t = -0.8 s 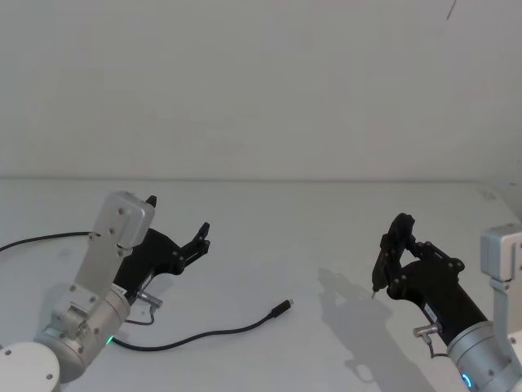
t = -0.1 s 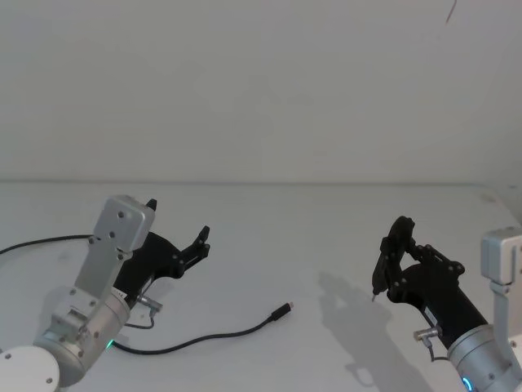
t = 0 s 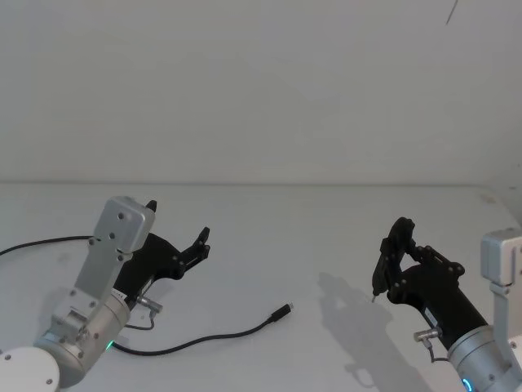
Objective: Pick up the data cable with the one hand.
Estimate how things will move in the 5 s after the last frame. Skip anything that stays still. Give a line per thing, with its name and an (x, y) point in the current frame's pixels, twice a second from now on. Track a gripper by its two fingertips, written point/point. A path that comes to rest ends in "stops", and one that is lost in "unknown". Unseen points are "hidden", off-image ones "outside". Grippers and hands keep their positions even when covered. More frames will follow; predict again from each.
robot's left gripper: (155, 199)/(207, 227) (156, 199)/(207, 227) (171, 209)/(218, 241) (178, 233)/(219, 270) (180, 257)/(216, 291) (194, 280)/(226, 313) (198, 295)/(226, 333) (204, 296)/(231, 335) (210, 301)/(235, 341) (214, 307)/(236, 340) (220, 316)/(229, 331)

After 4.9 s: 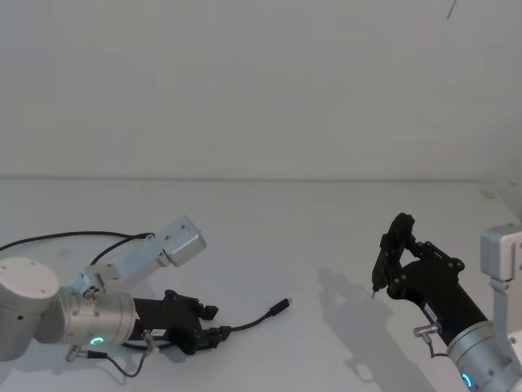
black data cable: (135, 298) (131, 298) (133, 297) (146, 293) (154, 290) (156, 289) stops
black test pen: (390, 253) (390, 253) (392, 249) (394, 233) (388, 220) (377, 214) (365, 211) (355, 208) (355, 209) stops
robot's left gripper: (219, 314)/(231, 333) (221, 322)/(223, 325) (225, 321)/(227, 324) (248, 305)/(250, 307) (261, 297)/(262, 300) (264, 295)/(266, 298) stops
robot's right gripper: (387, 243)/(402, 239) (387, 243)/(402, 239) (388, 241)/(403, 237) (392, 219)/(408, 215) (387, 205)/(401, 201) (366, 203)/(380, 198) (356, 198)/(369, 193) (353, 194)/(366, 189) (352, 196)/(366, 191) (351, 195)/(365, 190) (348, 198)/(361, 193)

